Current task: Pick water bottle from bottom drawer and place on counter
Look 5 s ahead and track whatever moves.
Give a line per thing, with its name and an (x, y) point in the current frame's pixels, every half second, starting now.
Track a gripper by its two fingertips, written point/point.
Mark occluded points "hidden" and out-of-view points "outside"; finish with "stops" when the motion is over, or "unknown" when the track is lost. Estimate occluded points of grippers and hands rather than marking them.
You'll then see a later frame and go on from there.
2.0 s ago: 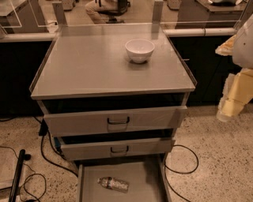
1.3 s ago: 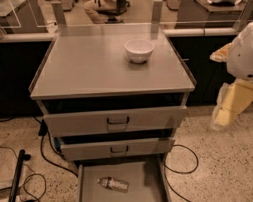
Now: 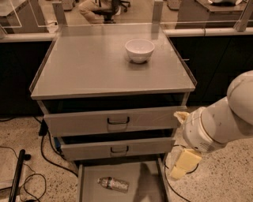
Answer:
robot gripper with yellow fingers: (174, 114)/(172, 178) (170, 116)/(167, 180) (162, 124)/(158, 185) (156, 132)/(151, 188) (154, 138)/(149, 190) (151, 144)/(146, 192) (146, 148)/(140, 195) (142, 156)/(136, 199) (139, 162)/(133, 200) (137, 166)/(131, 200) (134, 168)/(128, 200)

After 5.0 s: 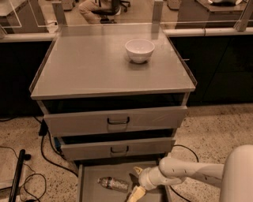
clear plastic water bottle: (114, 184) (114, 184) (114, 184) (114, 184) (114, 184) (114, 184) (114, 184) (113, 185) (113, 185) (116, 183) (119, 181)
robot gripper with yellow fingers: (134, 168)/(128, 200) (134, 171)/(127, 200) (135, 173)/(126, 200) (133, 174)/(124, 200) (128, 174)/(121, 200) (127, 175)/(120, 200) (124, 179)/(118, 196) (123, 180)/(119, 193) (123, 180)/(119, 192) (126, 177)/(124, 190) (130, 175)/(128, 188)

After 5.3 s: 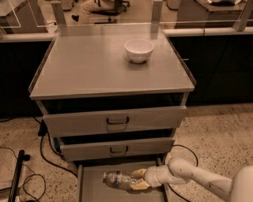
clear plastic water bottle: (121, 180) (126, 175) (127, 173) (127, 172) (127, 171) (129, 171) (136, 164) (139, 157) (141, 145) (144, 129) (148, 114)
robot gripper with yellow fingers: (132, 173)/(131, 186) (136, 169)/(136, 182) (138, 167)/(138, 181) (137, 166)/(137, 180) (138, 165)/(138, 180) (141, 164)/(140, 181) (148, 157)/(147, 176) (152, 151)/(151, 169) (155, 138)/(153, 158) (158, 124)/(154, 144) (163, 110)/(155, 130)

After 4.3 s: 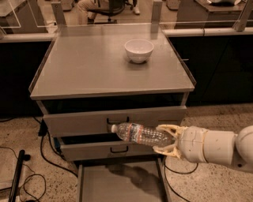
clear plastic water bottle: (142, 135) (146, 119) (150, 103) (145, 92) (134, 65) (125, 64) (117, 64) (109, 62) (102, 57) (98, 55) (96, 54)
robot gripper with yellow fingers: (157, 128)/(153, 148) (162, 115)/(155, 134) (167, 102)/(157, 120) (162, 90)/(152, 109) (152, 62)/(142, 82) (142, 60)/(134, 80) (133, 59)/(125, 77) (125, 57)/(118, 74) (119, 53)/(109, 70) (115, 51)/(105, 67) (113, 50)/(103, 65)

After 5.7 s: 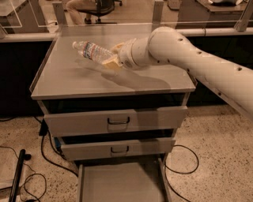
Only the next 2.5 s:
clear plastic water bottle: (96, 53) (98, 56) (103, 60) stops
robot gripper with yellow fingers: (111, 49)/(102, 63) (114, 52)/(105, 66) (118, 55)/(109, 68) (118, 56)/(109, 69) (118, 56)/(109, 69) (119, 56)/(108, 72)

